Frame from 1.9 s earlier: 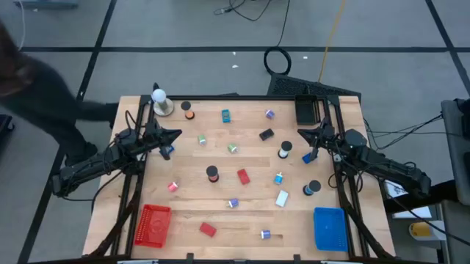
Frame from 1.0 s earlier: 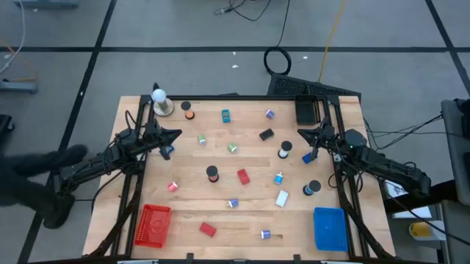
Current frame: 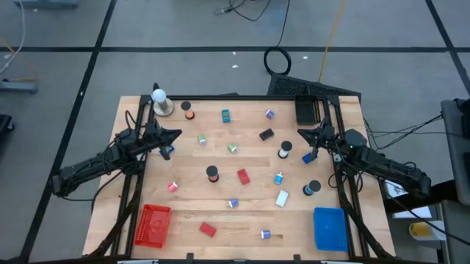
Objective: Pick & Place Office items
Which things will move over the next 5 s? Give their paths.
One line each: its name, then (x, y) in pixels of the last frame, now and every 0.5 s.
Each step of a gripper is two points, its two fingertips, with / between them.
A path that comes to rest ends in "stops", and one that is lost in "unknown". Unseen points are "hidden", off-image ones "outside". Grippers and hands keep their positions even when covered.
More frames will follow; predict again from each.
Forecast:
robot's left gripper: (182, 131)/(182, 132) (182, 131)/(182, 132) (182, 131)/(182, 132) (182, 131)/(182, 132) (182, 131)/(182, 132) (180, 128)/(181, 129) (185, 135)/(186, 136) (190, 128)/(190, 129) (196, 140)/(196, 141) stops
robot's right gripper: (296, 133)/(296, 133) (296, 133)/(296, 133) (296, 133)/(296, 133) (296, 133)/(296, 133) (296, 133)/(296, 133) (296, 133)/(296, 133) (296, 133)/(296, 133) (298, 130)/(298, 130) (300, 127)/(300, 127) (284, 124)/(284, 124) (261, 122)/(261, 122)

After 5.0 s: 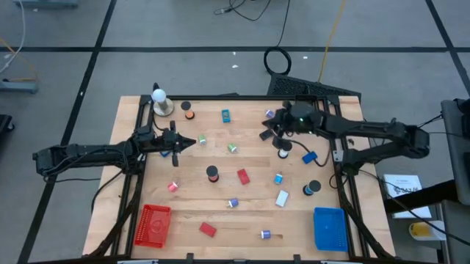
robot's right gripper: (261, 122)/(261, 122) (252, 137)/(252, 137) (261, 153)/(262, 152) (264, 135)/(266, 131) (265, 138)/(265, 127) (263, 140)/(261, 129) (266, 138)/(264, 127) (267, 137)/(266, 128) (266, 132)/(267, 127) (264, 133)/(267, 128) (264, 134)/(271, 125)

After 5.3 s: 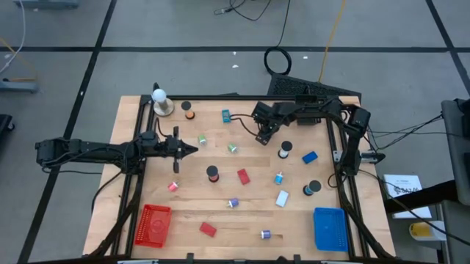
robot's right gripper: (263, 134)/(269, 126) (263, 135)/(268, 129) (266, 129)/(271, 125) (280, 131)/(286, 128) (281, 153)/(287, 149) (290, 192)/(296, 188) (305, 218)/(312, 215) (320, 224)/(328, 222) (321, 227)/(330, 225) (323, 223)/(331, 221) (319, 225)/(329, 222)

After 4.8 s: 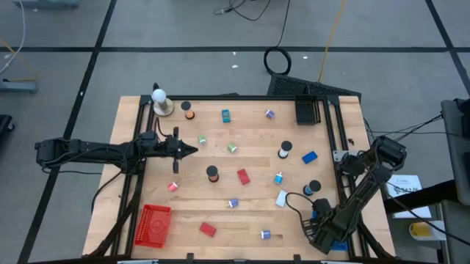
robot's right gripper: (319, 225)/(328, 223) (321, 225)/(331, 222) (319, 210)/(321, 208) (291, 191)/(291, 191) (259, 179)/(259, 178) (258, 159)/(258, 159) (259, 147)/(259, 147) (261, 137)/(261, 137) (270, 143)/(272, 141) (272, 145)/(274, 143) (260, 148)/(260, 148)

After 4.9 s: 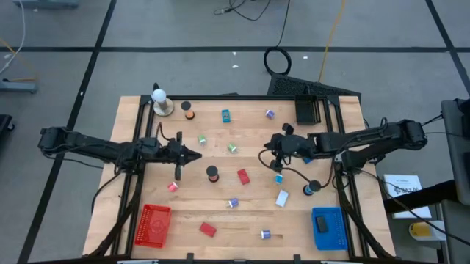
red spool with black ends: (212, 174) (212, 174) (212, 174) (212, 174) (212, 174) (212, 174) hidden hidden (162, 214) (151, 231) (151, 235)
robot's left gripper: (202, 156)/(202, 157) (200, 159)/(200, 161) (201, 160)/(202, 163) (207, 166)/(209, 176) (209, 161)/(213, 175) (212, 159)/(217, 176) (213, 164)/(215, 174) (195, 171)/(197, 182) (154, 210)/(154, 222) (152, 223)/(152, 235) (152, 225)/(151, 237)
robot's right gripper: (263, 145)/(263, 145) (256, 143)/(256, 143) (257, 137)/(257, 137) stops

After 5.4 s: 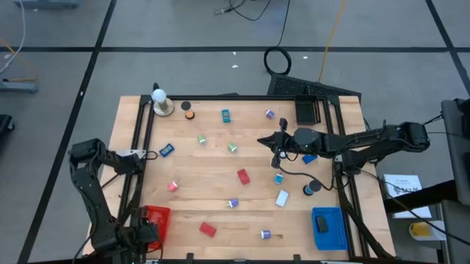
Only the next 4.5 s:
robot's left gripper: (150, 226)/(150, 238) (147, 226)/(148, 239) (147, 224)/(147, 241) (180, 201)/(179, 208) (212, 180)/(212, 182) (210, 160)/(210, 161) (211, 154)/(211, 155) stops
robot's right gripper: (257, 139)/(257, 139) (257, 139)/(257, 139) (258, 139)/(258, 139) (258, 139)/(258, 139) (258, 139)/(258, 139) (257, 136)/(257, 136) (259, 132)/(259, 132) (272, 113)/(272, 113) (272, 115)/(272, 115) (266, 115)/(270, 111)

